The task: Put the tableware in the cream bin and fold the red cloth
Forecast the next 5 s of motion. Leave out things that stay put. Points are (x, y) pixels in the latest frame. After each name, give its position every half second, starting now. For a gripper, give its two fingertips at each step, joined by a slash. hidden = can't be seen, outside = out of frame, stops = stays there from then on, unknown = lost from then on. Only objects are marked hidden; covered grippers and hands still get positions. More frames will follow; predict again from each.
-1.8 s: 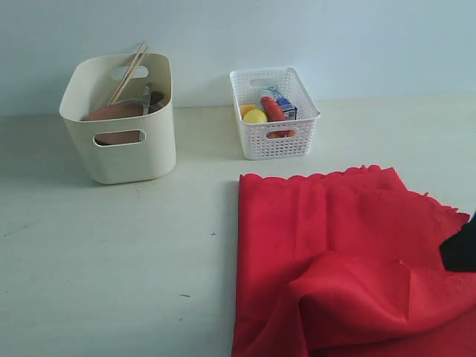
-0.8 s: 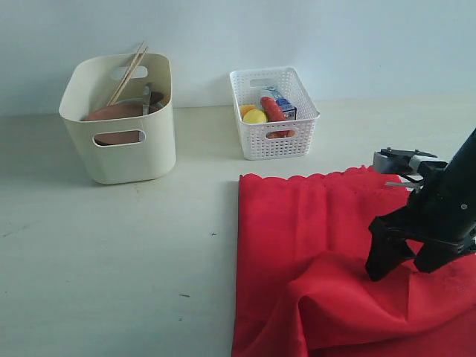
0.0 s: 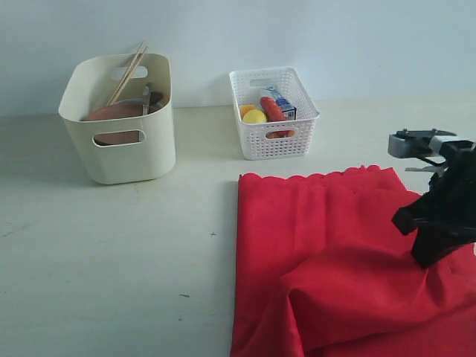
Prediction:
red cloth: (353, 271) (357, 271) (361, 273) (364, 274) (364, 274) (363, 274) (360, 274) (386, 250) (419, 198) (410, 169) (403, 153)
robot's right gripper: (414, 261)/(415, 261) outside outside (460, 272)/outside (430, 251)/outside (398, 228)/(444, 234) (389, 225)/(432, 230) (410, 217)/(413, 217) (467, 140)/(470, 141) (427, 124)/(430, 125) (411, 113)/(414, 114)

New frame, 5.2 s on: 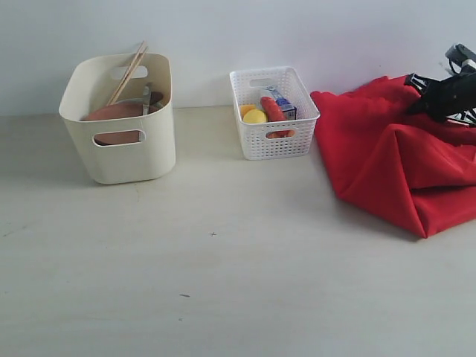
red cloth: (402, 151) (402, 160) (402, 160) (402, 160) (402, 160) (402, 160) (403, 157) (402, 165) (402, 173) (402, 174) (402, 178)
robot's right gripper: (408, 113)/(413, 116) (417, 62)/(465, 71) (382, 59)/(427, 66) (407, 92)/(459, 85) (411, 142)/(457, 114) (403, 176)/(429, 144) (414, 124)/(415, 122) (435, 237)/(433, 220) (465, 179)/outside (390, 196)/(392, 195) (416, 246)/(417, 246)

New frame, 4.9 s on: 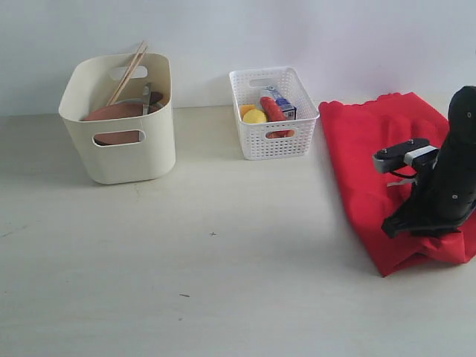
red cloth: (402, 178) (402, 172) (404, 154) stops
robot's right gripper: (416, 245)/(417, 245) (410, 237)/(411, 237) (389, 200)/(390, 200) (406, 115)/(413, 113) outside outside outside outside outside outside outside

